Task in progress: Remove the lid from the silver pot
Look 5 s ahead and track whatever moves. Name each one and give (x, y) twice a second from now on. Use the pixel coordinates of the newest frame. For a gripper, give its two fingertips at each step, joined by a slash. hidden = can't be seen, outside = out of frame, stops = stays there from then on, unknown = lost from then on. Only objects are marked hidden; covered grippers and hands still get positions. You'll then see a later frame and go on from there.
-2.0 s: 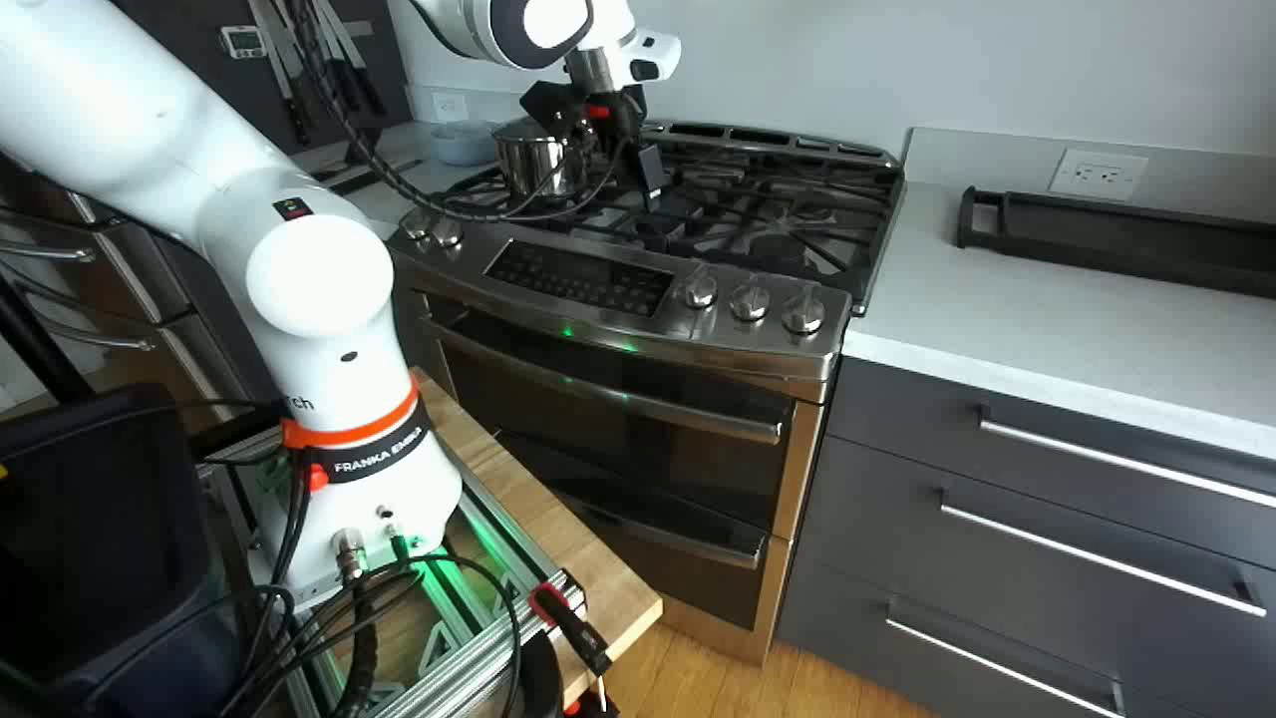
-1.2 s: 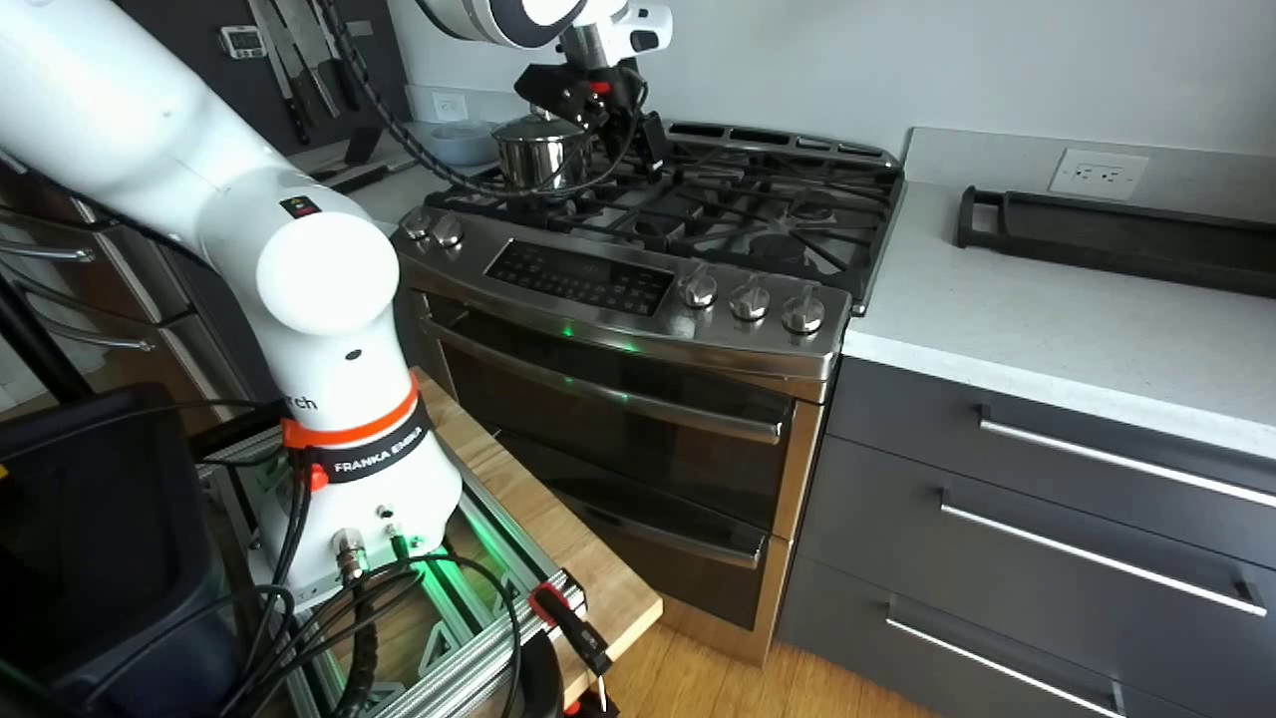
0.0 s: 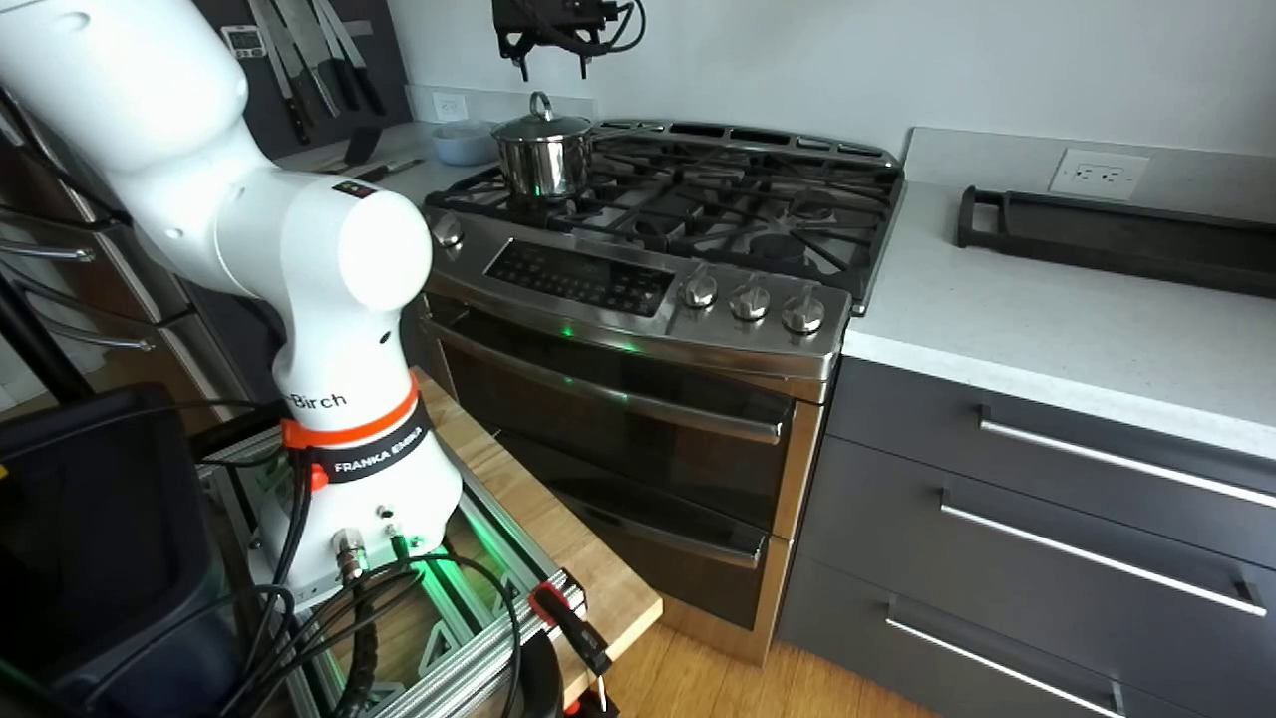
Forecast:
glass pot lid: (542, 124) (542, 124) (543, 124) (546, 124) (549, 121) (553, 105) (571, 91) (591, 79) (638, 92) (682, 107) (693, 146)
gripper: (581, 76)/(528, 79) (568, 97)/(517, 100) (565, 105)/(522, 108) (552, 108)/(539, 109) (548, 108)/(541, 108) (556, 85)/(548, 86) (564, 60)/(557, 61) (594, 56)/(586, 58) (652, 53)/(643, 55) (687, 85)/(678, 87) (700, 125)/(692, 125)

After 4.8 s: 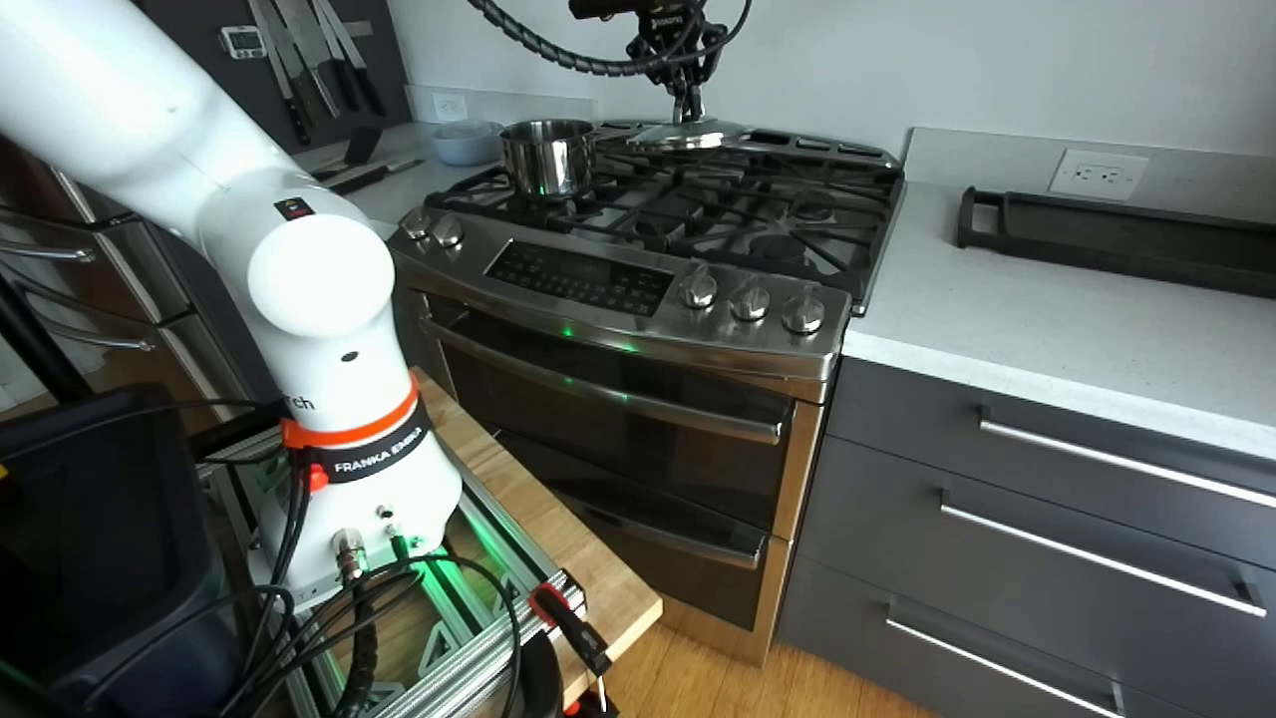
glass pot lid: (688, 134) (699, 165) (694, 193) (691, 205) (688, 216) stops
gripper: (696, 110)/(687, 111) (704, 143)/(697, 143) (699, 172)/(692, 170) (698, 190)/(690, 188) (695, 196)/(688, 194) (694, 198)/(687, 196) (706, 195)/(679, 189) (724, 167)/(673, 159) (706, 109)/(652, 106) (648, 72)/(593, 70) (606, 91)/(554, 84)

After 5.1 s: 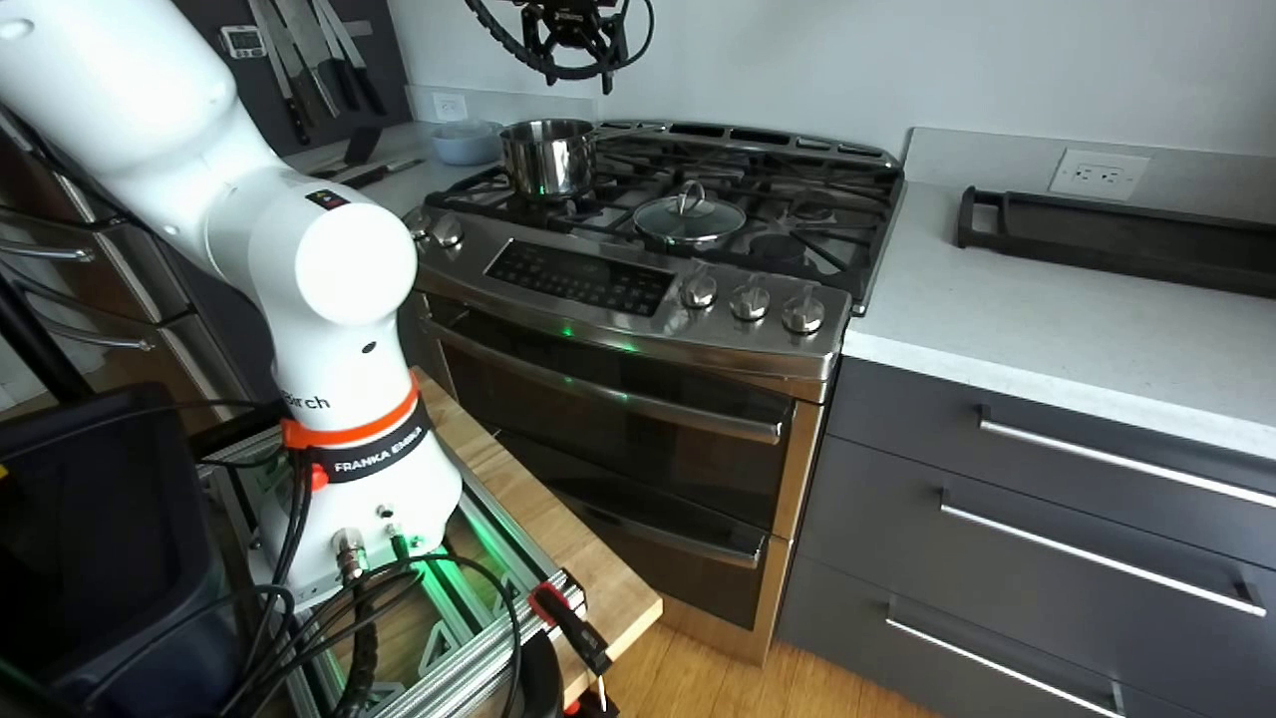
silver pot: (550, 158) (550, 158) (550, 158) (550, 158) (549, 158) (542, 160) (544, 159) (559, 155) (571, 150) (582, 145) (583, 141)
gripper: (607, 92)/(555, 85) (595, 97)/(546, 90) (587, 123)/(543, 117) (585, 147)/(547, 138) (575, 160)/(559, 155) (569, 161)/(567, 160) (570, 161)/(568, 160) (584, 156)/(582, 155) (597, 150)/(595, 150) (609, 145)/(607, 144) (613, 141)/(611, 140)

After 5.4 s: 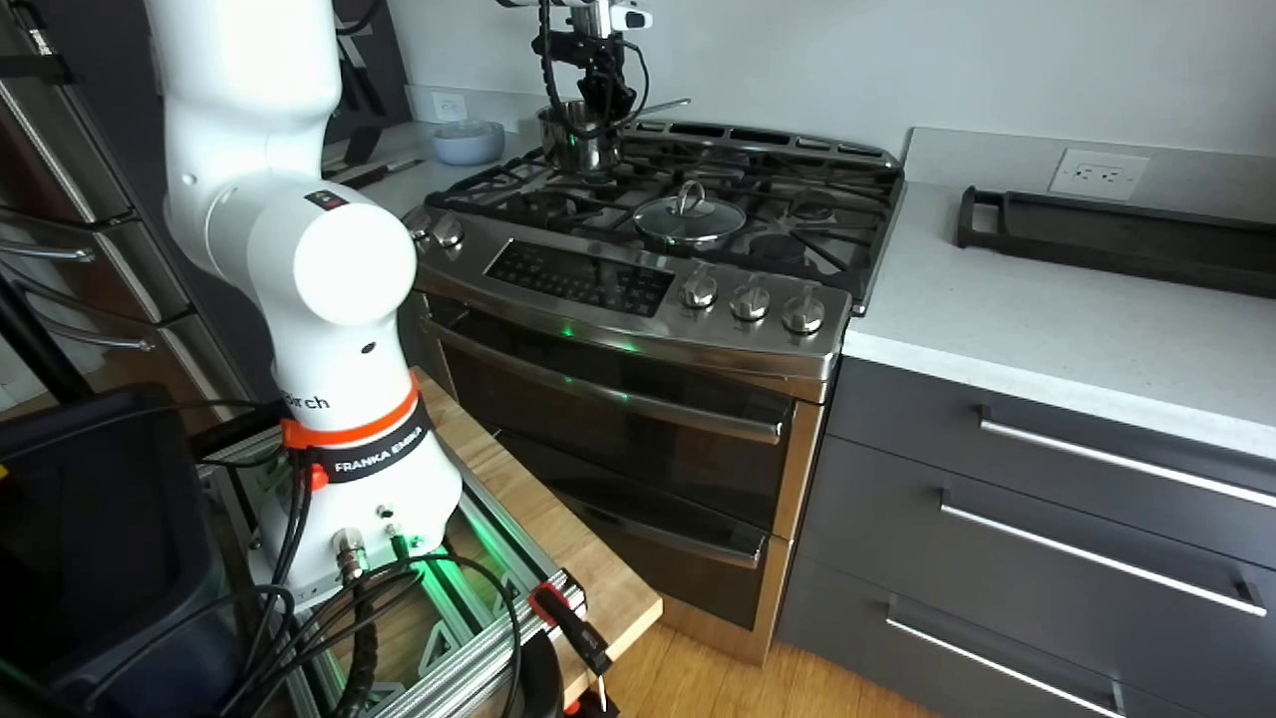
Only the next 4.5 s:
gripper: (613, 138)/(611, 137) (613, 137)/(611, 137) (621, 133)/(618, 132) (626, 131)/(623, 130) (625, 128)/(623, 128) (637, 130)/(614, 125) (653, 81)/(616, 73) (643, 33)/(601, 25) (619, 22)/(574, 13) (604, 17)/(555, 8)

